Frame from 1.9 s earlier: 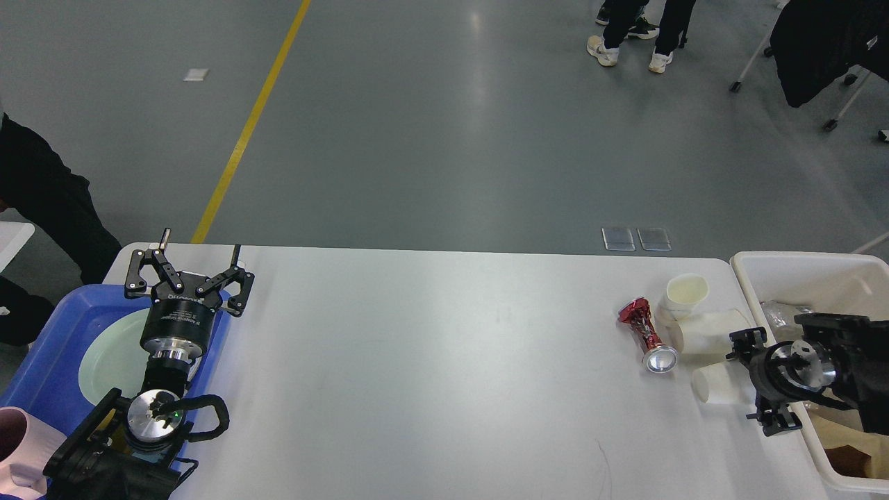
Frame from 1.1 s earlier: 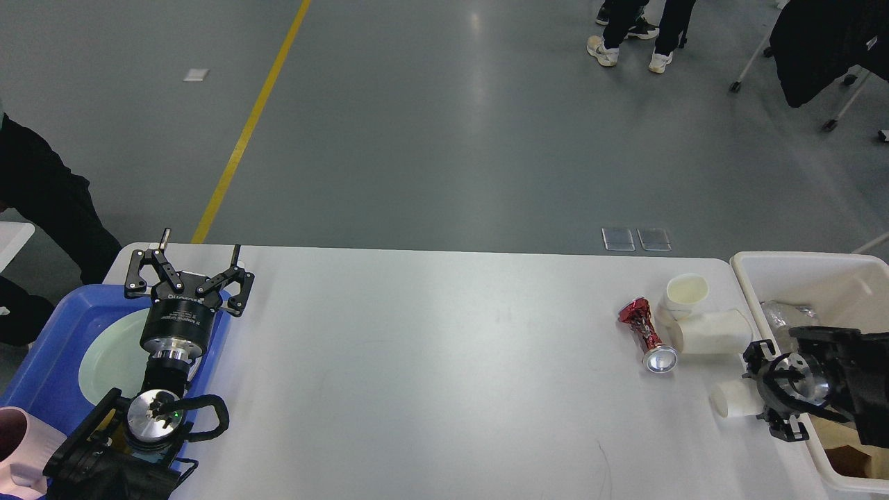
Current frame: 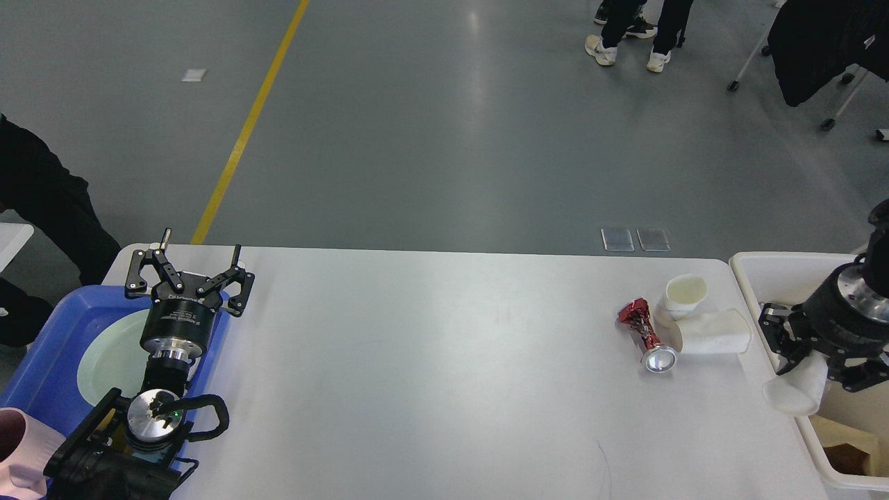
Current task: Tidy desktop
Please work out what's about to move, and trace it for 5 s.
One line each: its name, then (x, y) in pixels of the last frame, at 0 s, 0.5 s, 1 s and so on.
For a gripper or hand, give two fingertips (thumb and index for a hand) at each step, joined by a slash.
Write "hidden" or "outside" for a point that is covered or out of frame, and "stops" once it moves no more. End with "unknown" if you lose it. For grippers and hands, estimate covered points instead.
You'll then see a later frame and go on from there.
white paper cup: (799, 385) (852, 367) (879, 382) hidden hidden (814, 412) stops
robot's right gripper: (781, 373)/(781, 373) (845, 346)/(845, 346) outside (887, 420)/(887, 420) (863, 388)/outside (860, 389)/outside (829, 370)/(888, 408) (776, 306)/(845, 330) (667, 257)/(744, 262) (651, 284)/(736, 280) (662, 249)/(740, 261)

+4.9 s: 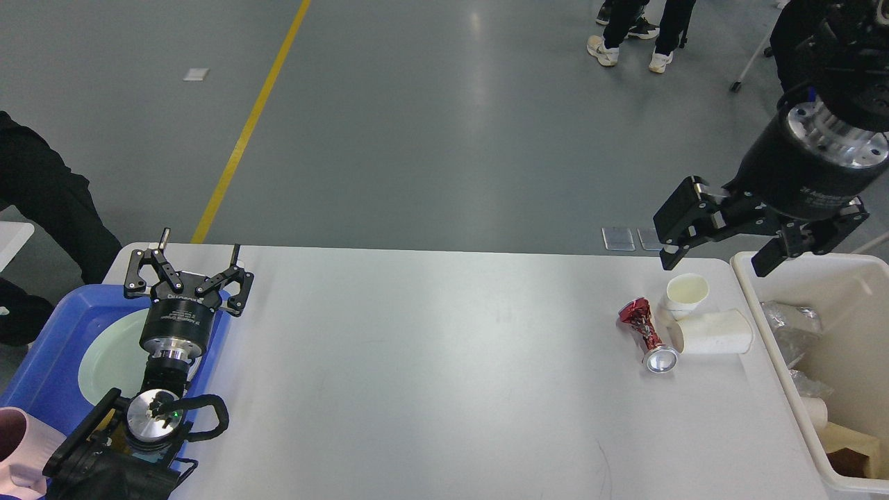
white paper cup: (683, 297) (683, 297) (683, 297) (683, 298) (676, 304) (653, 285) (651, 266) (638, 276) (636, 278) (647, 270) (639, 279)
robot's right gripper: (663, 263)/(745, 267) (674, 246)/(734, 273) (645, 258)/(692, 284) (636, 260)/(680, 286) (643, 271)/(687, 298) (657, 288)/(663, 292) (661, 290)/(661, 290) (661, 290)/(661, 290) (664, 294)/(664, 294) (647, 261)/(692, 291) (640, 249)/(704, 266)

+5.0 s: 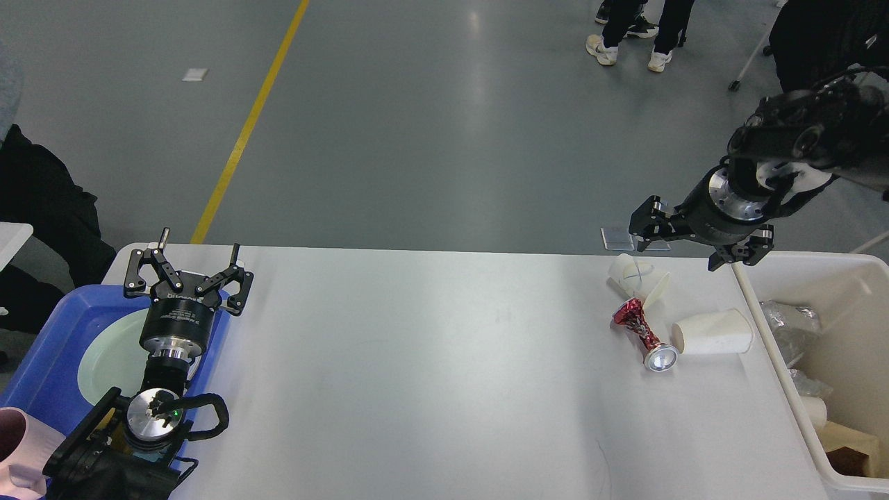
white paper cup: (639, 279) (650, 268) (643, 275) (645, 274) (649, 271) (650, 271) (642, 267) (631, 257) (603, 324) (590, 367) (590, 368)
hand on the left: outside (56, 211)/(38, 224) outside outside outside (197, 203)/(187, 208) (257, 175)/(251, 184) (326, 122)/(321, 129) (353, 86)/(349, 94) (340, 79)/(338, 87) (253, 100)/(244, 108)
hand on the right: outside outside outside (118, 86)/(133, 94) (194, 88)/(206, 96) (315, 90)/(322, 99) (447, 146)/(463, 149) (560, 223)/(595, 217) (579, 321)/(624, 325) (513, 290)/(545, 308) (391, 195)/(410, 205)
robot's right gripper: (641, 249)/(704, 267) (668, 271)/(760, 276) (684, 271)/(780, 276) (681, 263)/(769, 275) (704, 276)/(761, 317) (689, 294)/(723, 341) (691, 306)/(720, 353) (707, 315)/(732, 363) (709, 316)/(730, 360) (719, 337)/(722, 342) (723, 345)/(723, 345)

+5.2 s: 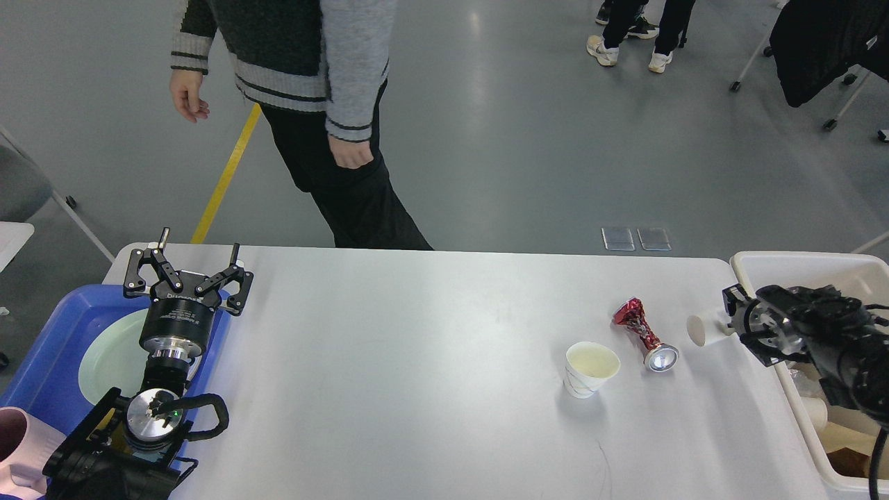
white paper cup: (722, 326) (739, 286) (747, 263) (788, 285) (859, 324) (845, 374) (841, 398) (854, 408) (828, 428) stops
hand on the right: (338, 162)/(353, 167) (182, 153)/(196, 153) (59, 152)/(73, 154) (80, 116)/(87, 129) outside outside outside (146, 90)/(149, 106) (130, 70)/(132, 80) (125, 68)/(123, 79) (121, 65)/(115, 78)
robot's right gripper: (736, 325)/(736, 325) (761, 272)/(761, 272) (743, 247)/(743, 247) (751, 274)/(751, 274) (887, 306)/(887, 306) (874, 362)/(874, 362) (866, 393)/(866, 393) (856, 388)/outside (862, 380)/outside (790, 312)/(849, 343) (691, 256)/(767, 266)

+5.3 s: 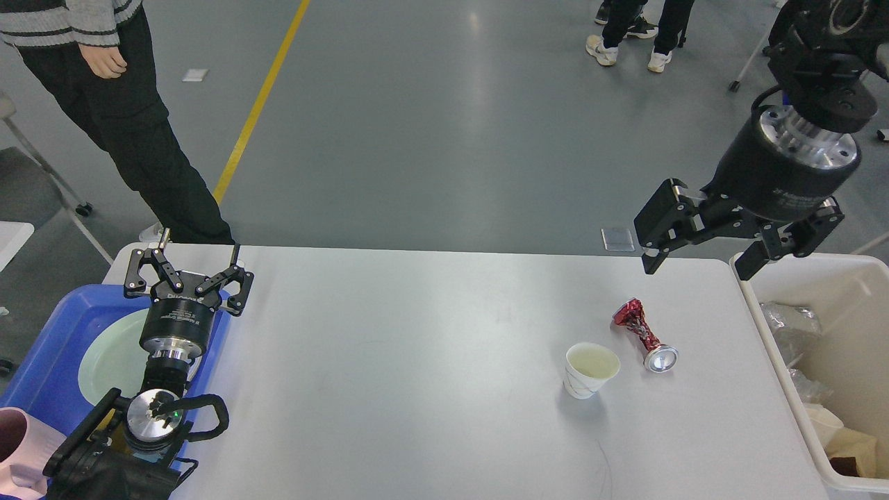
white paper cup: (590, 368) (590, 368) (590, 368) (590, 368) (590, 369) (591, 366) (610, 342) (633, 311) (673, 269) (736, 241) (829, 283)
hand on the left: outside outside outside outside (81, 83)/(78, 93) (73, 94)/(70, 106) (57, 91)/(54, 102) (43, 91)/(40, 100) stops
hand on the right: (118, 64)/(110, 78) (122, 67)/(118, 81) (122, 76)/(126, 87) (151, 79)/(159, 91) (204, 76)/(213, 90) (219, 80)/(227, 94) (197, 87)/(205, 100) (179, 91)/(188, 105) stops
robot's right gripper: (645, 273)/(730, 276) (638, 293)/(719, 300) (614, 329)/(679, 344) (581, 356)/(636, 372) (588, 368)/(625, 380) (600, 380)/(600, 380) (603, 382)/(603, 382) (651, 321)/(651, 321) (691, 287)/(691, 287) (743, 259)/(743, 259) (874, 278)/(874, 278)

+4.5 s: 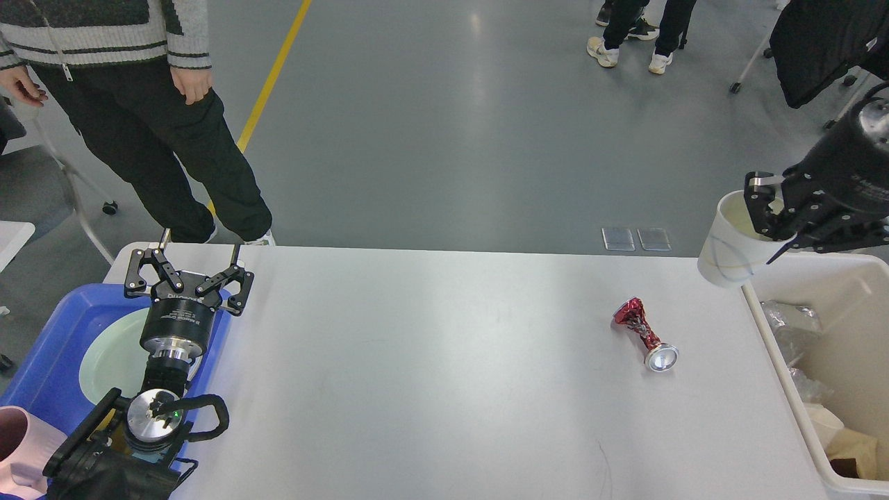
white paper cup: (740, 239) (835, 286) (856, 363) (846, 416) (848, 420) stops
hand on the left: (43, 96)/(39, 106) (48, 95)/(43, 105) (49, 96)/(44, 106) (46, 94)/(42, 104) (39, 79)/(36, 87) (33, 64)/(30, 71) outside outside outside outside outside
hand on the right: (179, 92)/(189, 106) (183, 87)/(193, 99) (185, 84)/(194, 96) (183, 82)/(193, 95) (179, 77)/(191, 89) (175, 71)/(189, 84) outside outside (172, 11)/(176, 22) (170, 16)/(176, 28) (155, 22)/(163, 34)
robot's right gripper: (749, 259)/(749, 259) (876, 282)/(876, 282) (882, 393)/(882, 393) (873, 420)/(874, 420) (869, 388)/outside (822, 352)/(878, 390) (723, 272)/(786, 293) (609, 284)/(681, 285) (624, 287)/(703, 286) (644, 265)/(715, 271) (664, 318)/(721, 331)

